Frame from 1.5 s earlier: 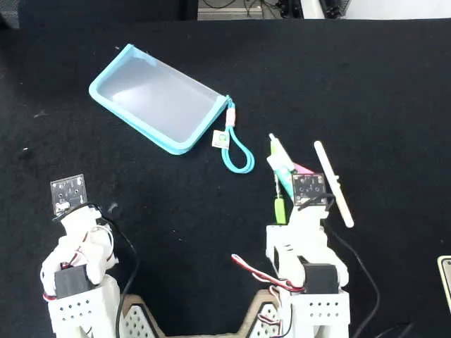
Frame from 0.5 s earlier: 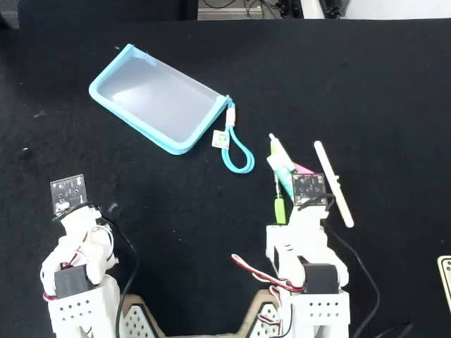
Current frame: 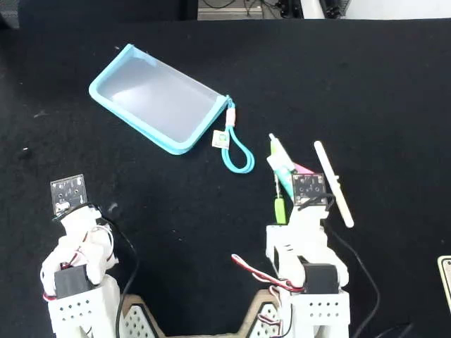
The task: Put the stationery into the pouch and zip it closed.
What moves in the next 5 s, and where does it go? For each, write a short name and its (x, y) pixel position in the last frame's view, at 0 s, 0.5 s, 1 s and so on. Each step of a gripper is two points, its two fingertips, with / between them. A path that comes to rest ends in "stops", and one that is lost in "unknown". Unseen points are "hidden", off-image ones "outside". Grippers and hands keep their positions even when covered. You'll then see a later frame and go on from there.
left gripper: (80, 220)/(93, 216) (80, 220)/(93, 216) (80, 220)/(93, 216) (80, 220)/(93, 216) (73, 192)/(89, 187) (66, 155)/(85, 150) (72, 169)/(98, 167) (46, 206)/(70, 199) (61, 188)/(87, 182) (77, 170)/(104, 166) (92, 156)/(118, 154)
right gripper: (300, 210)/(310, 210) (300, 210)/(310, 210) (300, 210)/(310, 210) (300, 210)/(310, 210) (300, 210)/(310, 210) (300, 210)/(310, 210) (300, 210)/(310, 210) (300, 210)/(310, 210) (295, 210)/(307, 209) (291, 210)/(305, 209) (284, 202)/(301, 199)

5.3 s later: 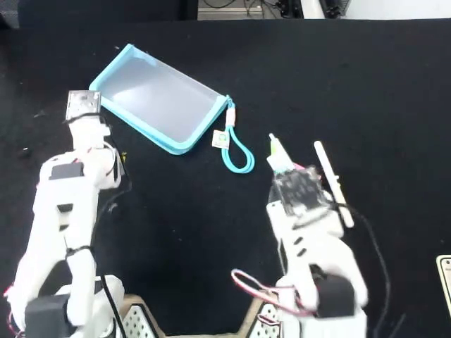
translucent pouch with blue zipper: (159, 99) (159, 99) (159, 99) (159, 99) (159, 99) (159, 99) (159, 99) (161, 104) (168, 111) (176, 118) (178, 120)
left gripper: (99, 154)/(124, 154) (111, 142)/(135, 138) (100, 149)/(124, 143) (96, 153)/(119, 146) (99, 156)/(121, 148) stops
right gripper: (278, 184)/(297, 179) (289, 153)/(312, 146) (249, 155)/(270, 146) (233, 149)/(252, 143) (235, 148)/(254, 142) (237, 147)/(250, 143) (240, 152)/(247, 150) (246, 178)/(252, 175) (247, 187)/(253, 183) (248, 195)/(254, 192) (244, 196)/(253, 190)

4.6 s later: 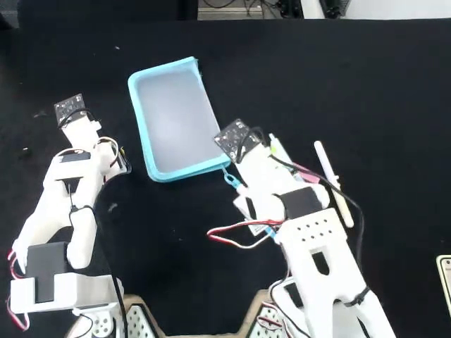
translucent pouch with blue zipper: (178, 120) (178, 120) (178, 120) (178, 120) (186, 127) (190, 130) (190, 130) (190, 130) (190, 130) (191, 129) (196, 120)
right gripper: (248, 197)/(254, 194) (243, 195)/(253, 189) (238, 193)/(252, 185) (233, 192)/(250, 180) (240, 197)/(247, 194) (241, 199)/(247, 196) (228, 192)/(248, 180) (229, 191)/(245, 180) (231, 189)/(241, 182) (238, 182)/(244, 178) (237, 154)/(243, 150)

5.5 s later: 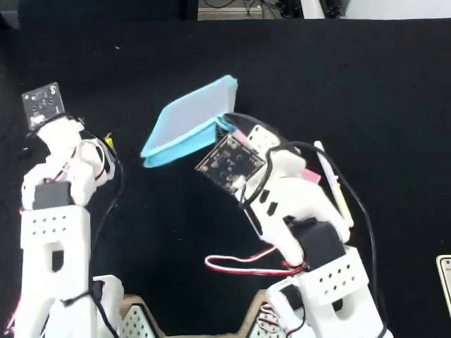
translucent pouch with blue zipper: (191, 121) (188, 132) (175, 132) (175, 153) (175, 173) (171, 187) (171, 187) (169, 187) (167, 187) (167, 187) (164, 185)
left gripper: (83, 144)/(109, 136) (115, 143)/(142, 142) (132, 147)/(159, 150) (112, 146)/(139, 145) (92, 146)/(120, 139) (76, 133)/(111, 132) (107, 154)/(140, 165) (113, 143)/(146, 156) (122, 153)/(151, 165) (140, 162)/(157, 172) (136, 158)/(148, 166)
right gripper: (216, 120)/(223, 115) (194, 109)/(200, 104) (180, 77)/(186, 71) (172, 104)/(178, 97) (165, 130)/(171, 123) (161, 171)/(167, 163) (161, 174)/(165, 166) (161, 176)/(165, 169) (161, 176)/(165, 169) (161, 176)/(165, 169) (167, 182)/(171, 175)

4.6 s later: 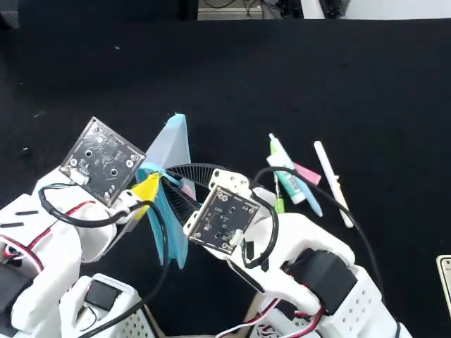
translucent pouch with blue zipper: (167, 187) (163, 185) (159, 182) (161, 181) (159, 180) (159, 180) (160, 180) (163, 180) (159, 183) (159, 183) (160, 168)
left gripper: (144, 163)/(159, 173) (134, 157)/(145, 165) (123, 150)/(131, 156) (122, 150)/(130, 154) (118, 146)/(126, 150) (119, 146)/(126, 150) (120, 146)/(128, 150) (124, 144)/(132, 149) (121, 154)/(130, 159) (118, 156)/(125, 159) (116, 154)/(123, 161)
right gripper: (161, 176)/(166, 169) (168, 183)/(173, 176) (176, 190)/(180, 183) (183, 200)/(190, 187) (174, 202)/(194, 170) (142, 207)/(158, 176) (146, 202)/(154, 189) (167, 256)/(171, 241) (198, 223)/(203, 209) (195, 205)/(201, 194) (207, 177)/(214, 166)

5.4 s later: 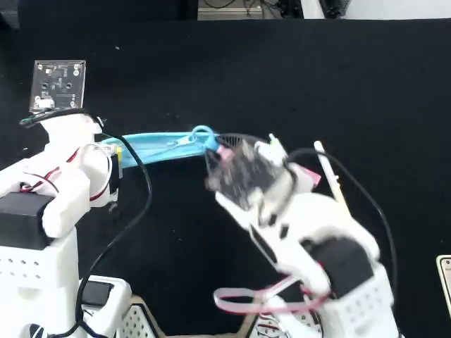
translucent pouch with blue zipper: (159, 148) (162, 151) (151, 155) (163, 161) stops
green and white glue stick: hidden hidden hidden hidden hidden (286, 179) (286, 179) (285, 179) (287, 182) (289, 186) (291, 191)
light blue pen: (296, 175) hidden hidden (296, 175) (296, 175) (299, 176) (307, 178) (314, 180) hidden hidden hidden
left gripper: (113, 144)/(120, 149) (121, 146)/(127, 151) (109, 149)/(116, 154) (122, 154)/(128, 158) (121, 154)/(128, 160) (121, 155)/(128, 161) stops
right gripper: (206, 148)/(214, 137) (223, 151)/(230, 144) (225, 152)/(231, 144) (245, 166)/(273, 142) (278, 163)/(307, 150) (297, 160)/(325, 154) (295, 158)/(321, 152) (292, 156)/(317, 149) (291, 156)/(314, 149) (291, 159)/(313, 150) (290, 161)/(311, 151)

